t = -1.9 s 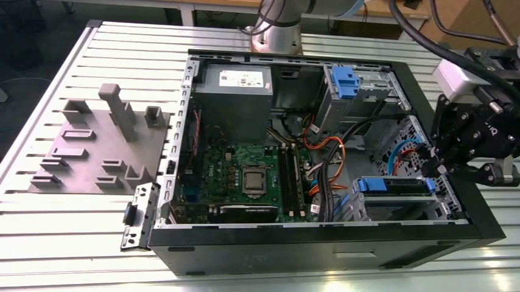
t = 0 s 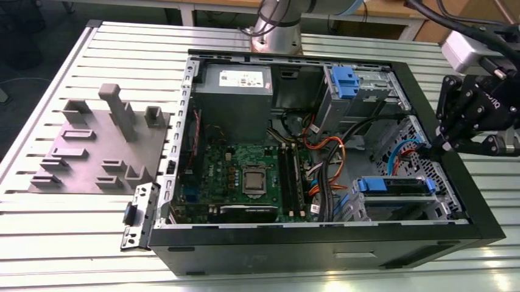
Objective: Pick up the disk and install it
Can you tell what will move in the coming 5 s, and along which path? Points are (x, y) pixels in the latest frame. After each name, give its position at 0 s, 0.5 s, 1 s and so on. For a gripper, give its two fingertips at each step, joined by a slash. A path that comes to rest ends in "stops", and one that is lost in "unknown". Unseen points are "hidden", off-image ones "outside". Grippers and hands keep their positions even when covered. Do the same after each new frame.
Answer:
gripper: (434, 152)/(435, 152) (434, 150)/(435, 153) (432, 146)/(436, 154) (431, 146)/(435, 154) (428, 143)/(435, 159) (425, 144)/(433, 160) (425, 148)/(430, 158) (426, 151)/(428, 155) (427, 153)/(429, 157) (428, 157)/(430, 161) (430, 162)/(432, 166)

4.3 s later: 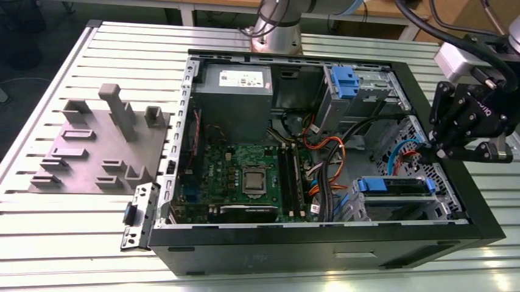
gripper: (427, 155)/(429, 159) (429, 160)/(431, 164) (430, 164)/(432, 168) (426, 167)/(428, 171) (425, 172)/(427, 176) (423, 172)/(424, 177) (421, 172)/(422, 177) stops

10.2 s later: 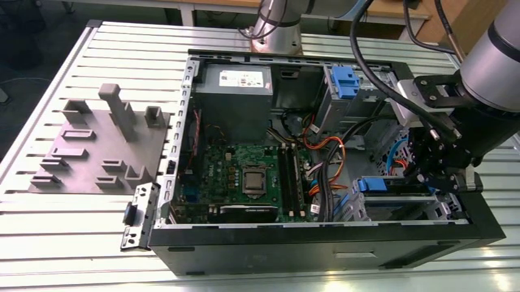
gripper: (411, 177)/(413, 181) (411, 177)/(413, 181) (412, 173)/(416, 182) (414, 171)/(418, 180) (416, 175)/(416, 175) (416, 175)/(416, 175) (416, 175)/(417, 175) (416, 175)/(416, 175) (417, 173)/(417, 173) (421, 167)/(422, 168) (426, 161)/(426, 161)

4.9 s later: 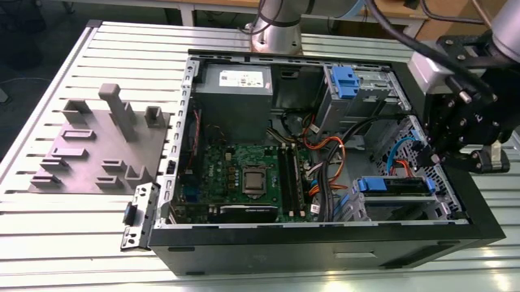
gripper: (425, 162)/(425, 163) (426, 155)/(426, 155) (425, 148)/(425, 148) (423, 143)/(423, 144) (422, 143)/(422, 144) (419, 140)/(422, 145) (417, 140)/(419, 144) (415, 137)/(419, 147) stops

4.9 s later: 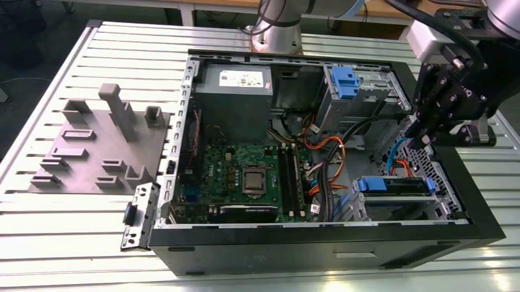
blue SATA data cable: (396, 148) (396, 149) (395, 150) (394, 151) (393, 152) (392, 154) (391, 156) (391, 157) stops
gripper: (412, 137)/(416, 146) (412, 138)/(415, 146) (412, 141)/(414, 144) (408, 142)/(410, 146) (406, 144)/(407, 148) (403, 147)/(404, 151) (401, 152)/(402, 155) (401, 160)/(402, 163) (398, 163)/(399, 167) stops

